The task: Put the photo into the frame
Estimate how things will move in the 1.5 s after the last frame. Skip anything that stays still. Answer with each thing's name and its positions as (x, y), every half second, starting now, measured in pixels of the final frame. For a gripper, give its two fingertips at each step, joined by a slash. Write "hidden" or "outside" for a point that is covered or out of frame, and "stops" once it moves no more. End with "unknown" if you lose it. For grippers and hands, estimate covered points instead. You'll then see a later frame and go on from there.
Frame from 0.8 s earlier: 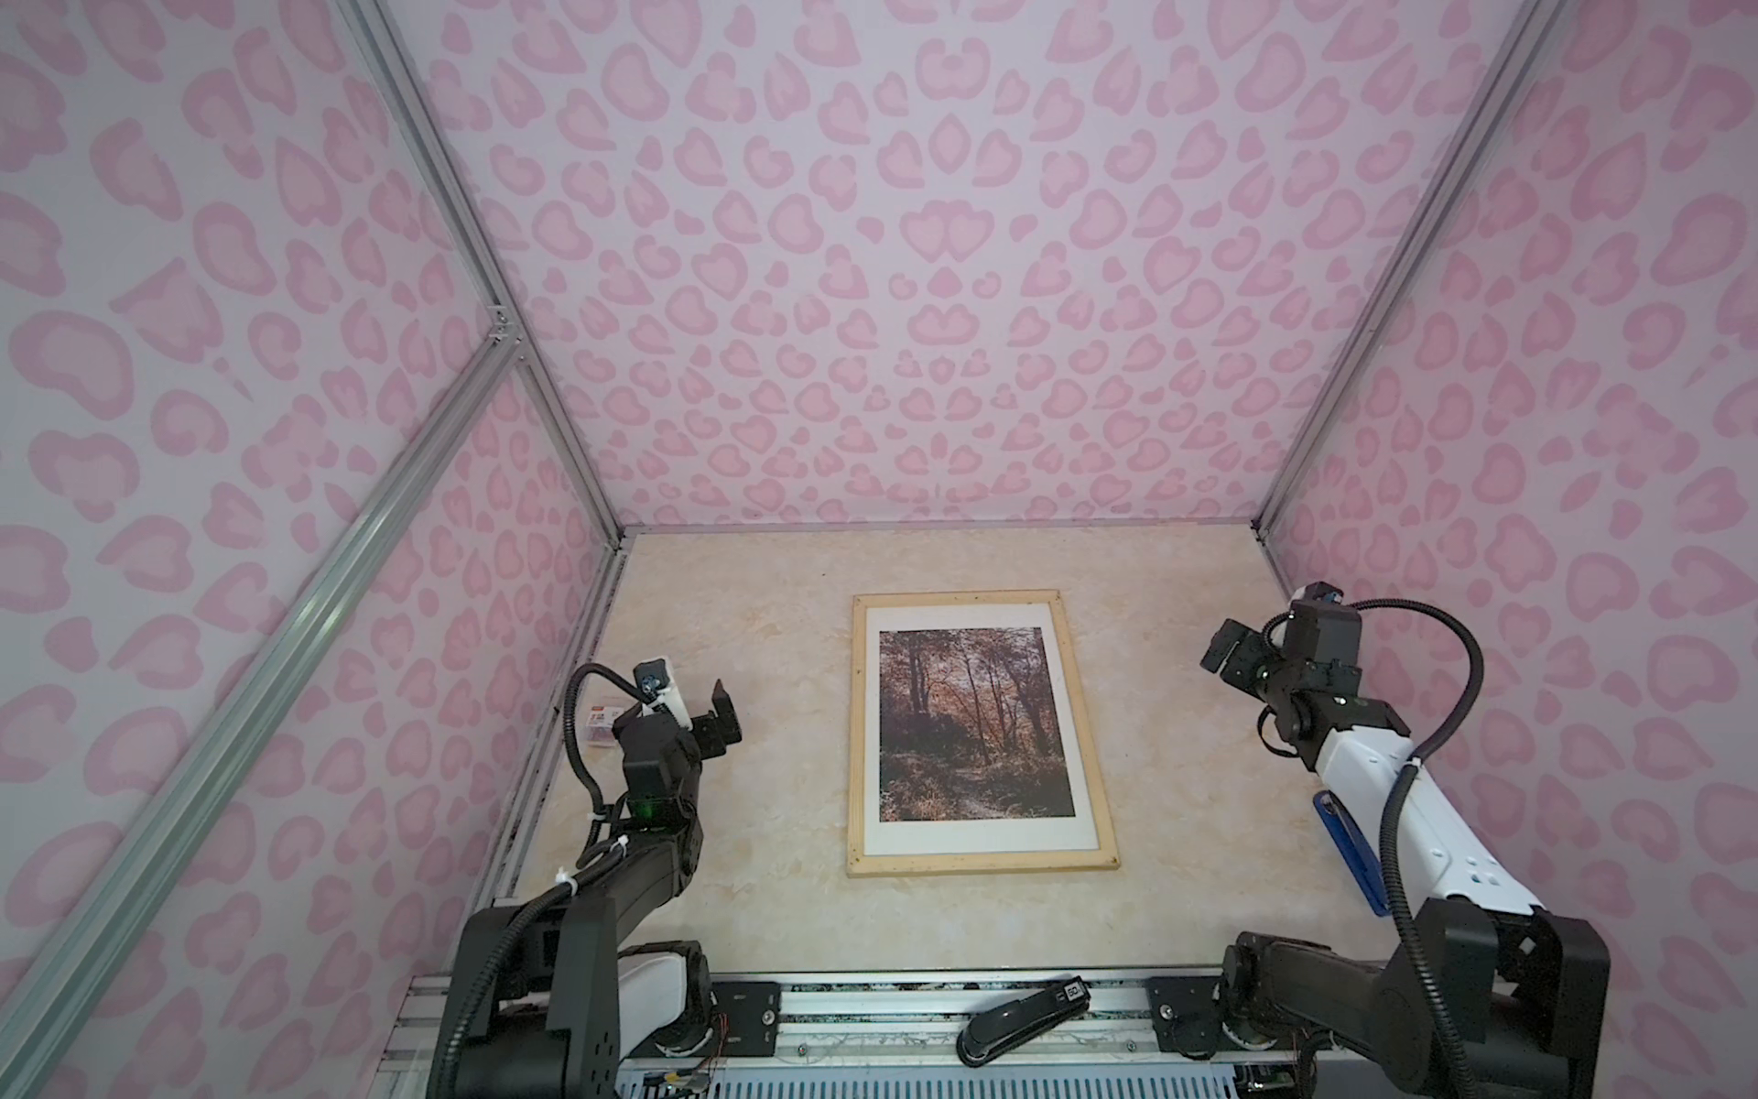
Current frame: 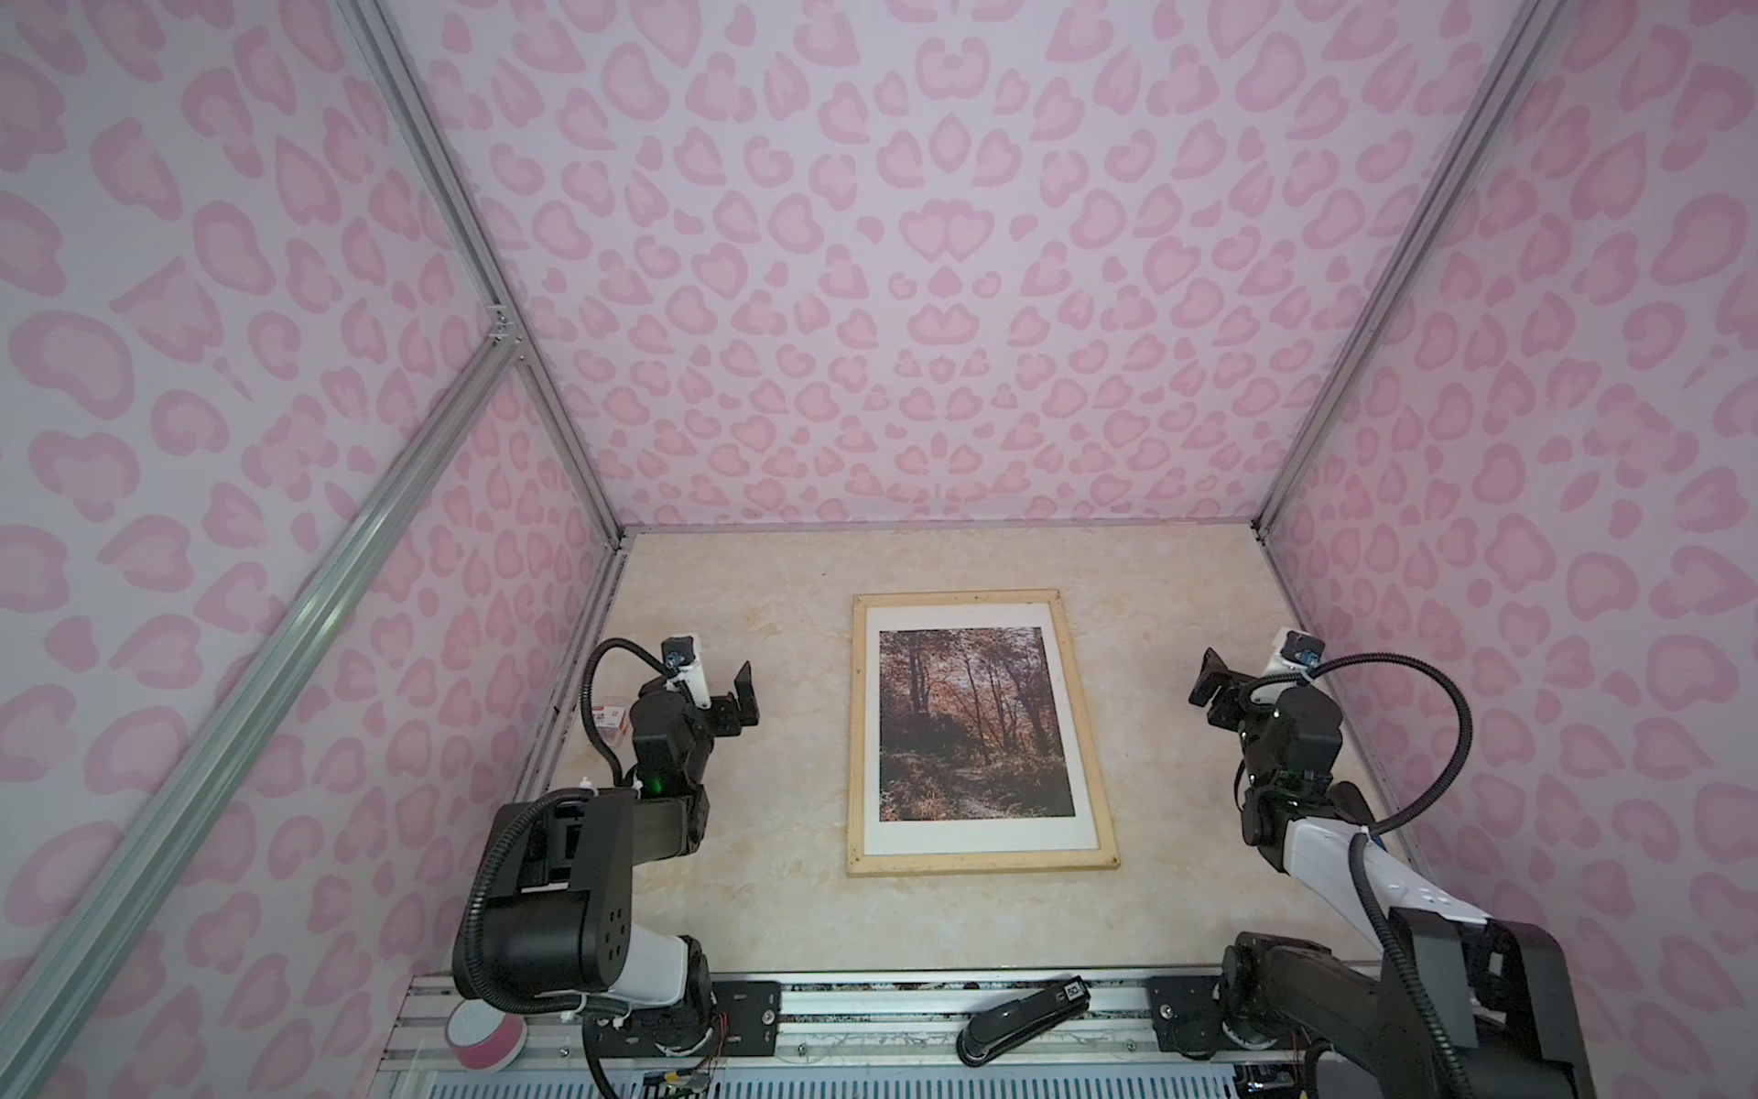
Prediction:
robot's right gripper: (1211, 653)/(1282, 673) (1190, 665)/(1259, 679) (1147, 655)/(1213, 655) (1151, 663)/(1218, 665)

